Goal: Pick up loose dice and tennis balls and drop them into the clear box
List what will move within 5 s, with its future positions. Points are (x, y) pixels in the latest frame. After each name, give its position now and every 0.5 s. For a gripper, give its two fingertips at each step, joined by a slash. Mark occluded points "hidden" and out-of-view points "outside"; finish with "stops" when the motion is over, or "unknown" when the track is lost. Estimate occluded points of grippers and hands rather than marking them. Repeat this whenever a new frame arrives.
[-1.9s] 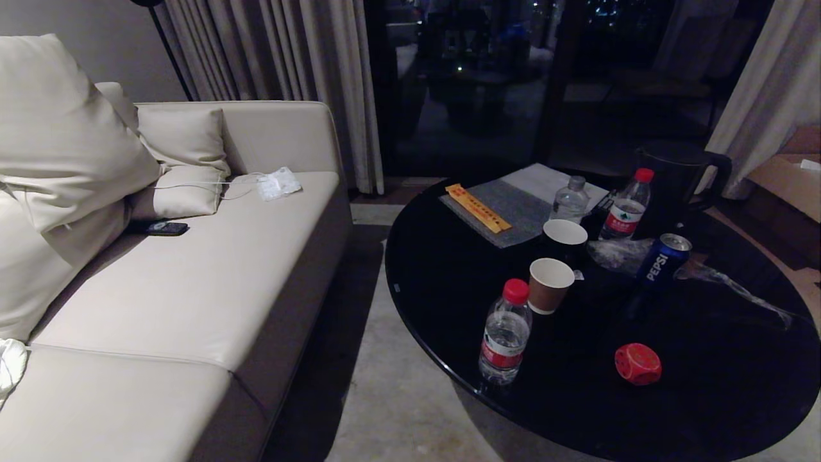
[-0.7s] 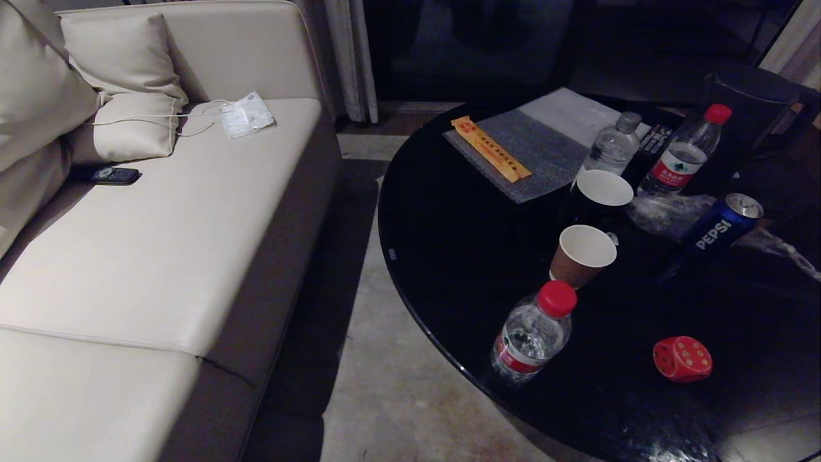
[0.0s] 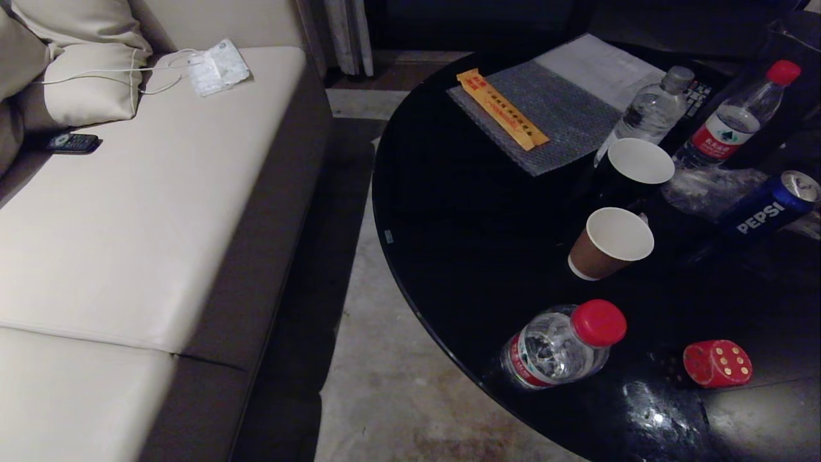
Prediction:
red die: (717, 363) (750, 373) (767, 380) (768, 380) (769, 381) (770, 381) (770, 381) (769, 381) (787, 397) hidden hidden
robot's right gripper: outside outside outside outside (807, 347)/(812, 347) (770, 338)/outside (740, 349)/(814, 344) (723, 364)/(798, 355) (740, 374)/(780, 368) (794, 432)/outside outside

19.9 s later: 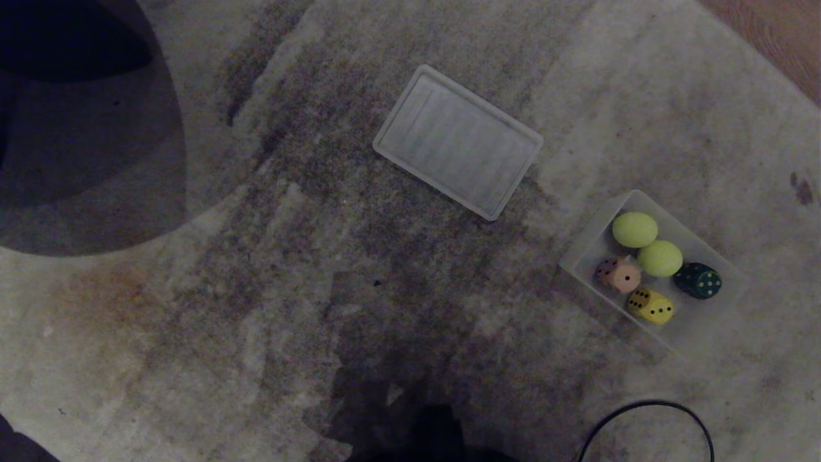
red die: hidden hidden hidden (660, 266) (609, 248) stops
robot's right gripper: outside outside (753, 317)/(794, 329) (638, 251)/(666, 259) (608, 245)/(644, 259) (657, 280)/(693, 292) (775, 397)/(776, 397) outside outside outside outside

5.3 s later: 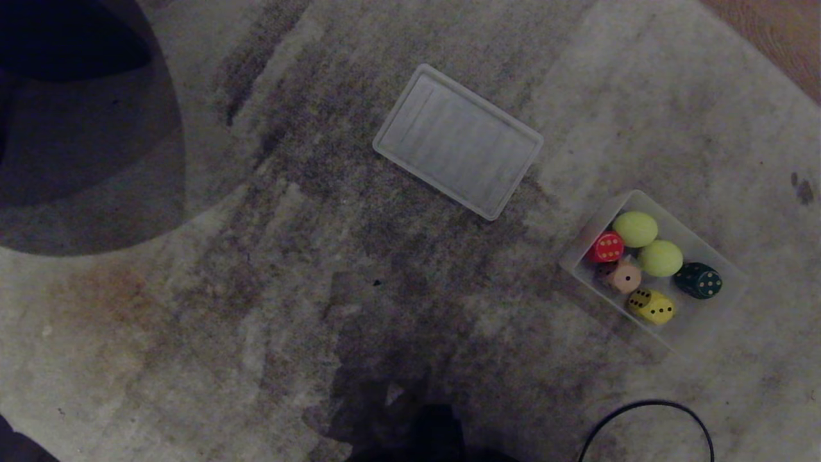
red die: (605, 248) (604, 249) (593, 259) (579, 272) (567, 286) (557, 301) (551, 316) (548, 326) (553, 346) (556, 363) (587, 383)

